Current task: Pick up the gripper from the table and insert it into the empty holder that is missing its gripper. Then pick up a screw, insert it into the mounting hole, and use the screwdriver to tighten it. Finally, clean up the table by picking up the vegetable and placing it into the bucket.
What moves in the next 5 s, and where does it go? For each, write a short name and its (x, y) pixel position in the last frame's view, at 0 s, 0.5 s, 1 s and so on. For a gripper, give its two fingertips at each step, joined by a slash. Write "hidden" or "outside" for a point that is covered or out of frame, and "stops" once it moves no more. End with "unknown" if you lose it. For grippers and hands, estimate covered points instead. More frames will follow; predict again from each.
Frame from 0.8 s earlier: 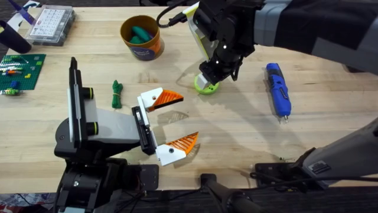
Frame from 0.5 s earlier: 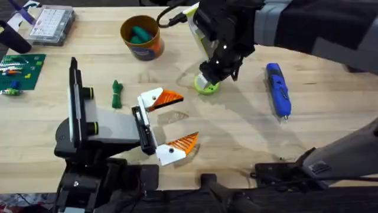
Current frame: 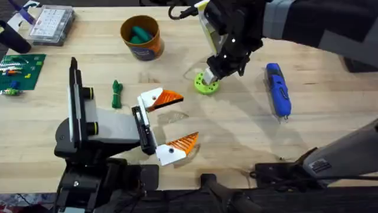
lime green ring with holes: (207, 83) (207, 83) (207, 83) (207, 83) (207, 83) (207, 83) (207, 83) (207, 83) (207, 81) (208, 76) (209, 71)
robot's right gripper: (213, 81)/(223, 75) (213, 80)/(223, 75) (212, 80)/(222, 75) (213, 82)/(223, 77) (212, 85)/(222, 79) (212, 84)/(222, 79) (213, 83)/(220, 79) (214, 82)/(218, 80) (216, 80)/(216, 80) (216, 80)/(216, 80) (222, 71)/(222, 71)

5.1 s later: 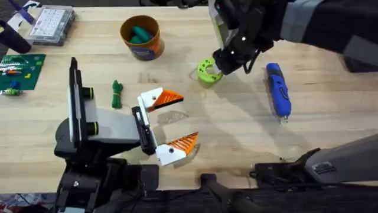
lime green ring with holes: (210, 70) (210, 73) (211, 76) (212, 79) stops
robot's right gripper: (222, 70)/(222, 70) (220, 73)/(220, 73) (221, 78)/(221, 78) (223, 77)/(223, 77) (223, 76)/(223, 76) (232, 60)/(232, 60) (225, 41)/(225, 41) (205, 59)/(205, 59) (187, 74)/(187, 74) (168, 81)/(168, 81) (165, 86)/(165, 86)

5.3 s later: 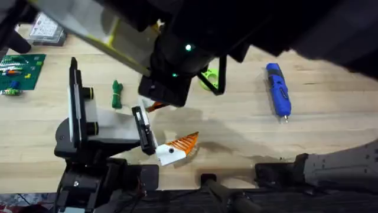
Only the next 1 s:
robot's right gripper: (157, 86)/(157, 86) (153, 85)/(153, 85) (158, 93)/(158, 93)

